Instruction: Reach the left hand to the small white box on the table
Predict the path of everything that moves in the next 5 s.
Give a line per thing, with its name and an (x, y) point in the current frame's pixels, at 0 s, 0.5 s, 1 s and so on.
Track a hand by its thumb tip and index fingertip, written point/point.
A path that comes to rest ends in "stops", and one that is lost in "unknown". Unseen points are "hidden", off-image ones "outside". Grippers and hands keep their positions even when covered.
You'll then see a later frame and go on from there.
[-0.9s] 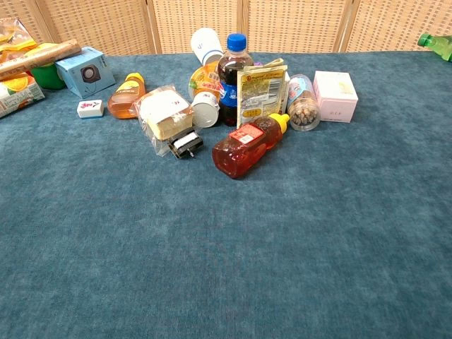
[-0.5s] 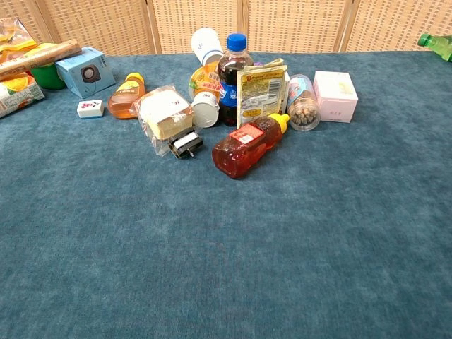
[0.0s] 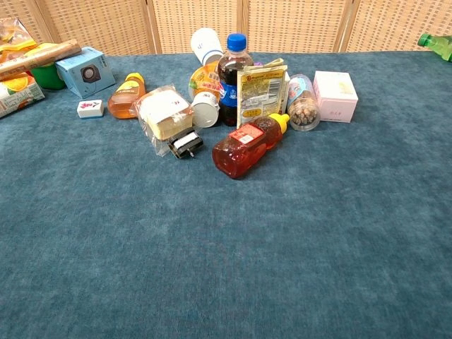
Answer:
small white box with blue base: (90, 109) (90, 109) (90, 109) (90, 109) (90, 109) (90, 109) (90, 110) (81, 117) (73, 121) (68, 125) (66, 127)
left robot hand: outside outside (51, 124)/(78, 68) (62, 126)/(86, 76) (76, 129)/(100, 85) (78, 134)/(100, 94) (80, 138)/(98, 102) (79, 139)/(92, 111) (69, 138)/(81, 114) (61, 141)/(74, 116) (68, 136)/(73, 118)

